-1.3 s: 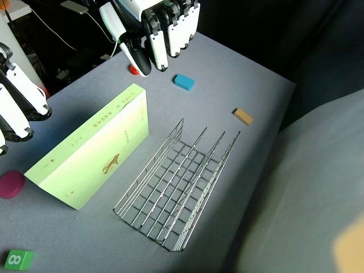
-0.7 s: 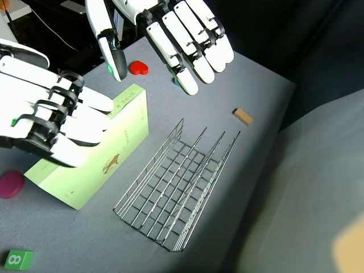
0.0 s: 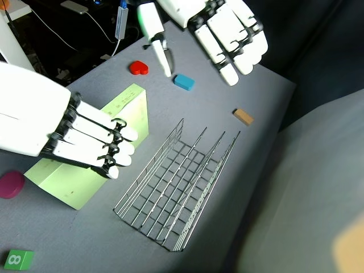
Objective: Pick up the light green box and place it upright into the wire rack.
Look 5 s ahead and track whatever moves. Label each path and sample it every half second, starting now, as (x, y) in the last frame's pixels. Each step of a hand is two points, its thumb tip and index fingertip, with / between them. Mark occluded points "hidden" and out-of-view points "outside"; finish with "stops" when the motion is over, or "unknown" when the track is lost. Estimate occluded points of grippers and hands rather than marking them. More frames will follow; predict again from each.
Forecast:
light green box: (93, 146) (93, 146) (93, 146) (93, 146) (93, 141) (92, 134) (98, 128) (131, 124) (147, 130) (151, 142) (155, 153)
left robot hand: (64, 98)/(137, 135) (75, 105)/(143, 126) (86, 113)/(150, 125) (92, 118)/(145, 128) (92, 111)/(140, 119) (88, 98)/(140, 102) (94, 84)/(149, 83) (128, 77)/(187, 72) (144, 90)/(198, 86) (149, 112)/(197, 108) (152, 129)/(197, 126)
right robot hand: (169, 76)/(233, 84) (181, 71)/(241, 78) (190, 68)/(247, 75) (195, 66)/(250, 72) (197, 64)/(253, 70) (200, 60)/(255, 66) (202, 58)/(258, 63) stops

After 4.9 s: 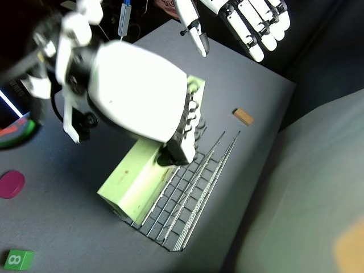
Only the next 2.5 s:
light green box: (155, 152) (156, 157) (157, 161) (159, 166) stops
left robot hand: (151, 128)/(197, 125) (152, 134)/(196, 130) (154, 139)/(196, 135) (155, 145)/(196, 139) (150, 133)/(208, 140) (123, 138)/(198, 147)
right robot hand: (205, 56)/(260, 61) (196, 61)/(251, 67) (187, 65)/(243, 74) (178, 69)/(234, 80) (170, 75)/(225, 88) (161, 78)/(216, 93)

